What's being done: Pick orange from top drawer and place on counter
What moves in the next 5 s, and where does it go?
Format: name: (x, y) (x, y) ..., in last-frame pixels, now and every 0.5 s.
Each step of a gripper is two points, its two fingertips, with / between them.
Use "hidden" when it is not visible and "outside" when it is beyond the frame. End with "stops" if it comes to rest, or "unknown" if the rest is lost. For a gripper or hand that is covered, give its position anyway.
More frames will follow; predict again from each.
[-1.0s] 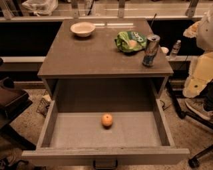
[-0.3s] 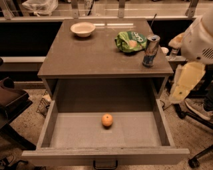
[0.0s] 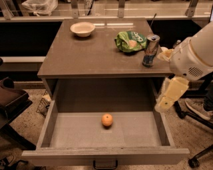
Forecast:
orange: (107, 120) (107, 120) (107, 120) (107, 120) (107, 120) (107, 120) (107, 120) (106, 121) (104, 124) stops
robot gripper: (158, 111)/(158, 57) (143, 125)/(148, 72) (133, 131)/(140, 79) (125, 133)/(133, 83) (112, 136)/(123, 92) (103, 138)/(115, 98) (99, 138)/(109, 102) (97, 137)/(104, 109) (97, 131)/(100, 118) stops

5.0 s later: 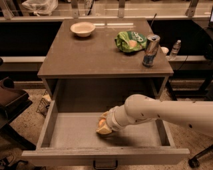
orange: (104, 124) (106, 113) (110, 86) (105, 65) (101, 61) (94, 61) (82, 56) (79, 56) (77, 56) stops
robot gripper: (97, 131)/(100, 118) (98, 120)/(101, 107) (101, 92)/(103, 80) (95, 71)/(98, 61) (91, 67)/(94, 57) (84, 64)/(87, 56) (72, 56)/(76, 51) (69, 56)/(74, 51) (67, 57)/(72, 51) (66, 58)/(72, 51) (65, 60)/(73, 48)

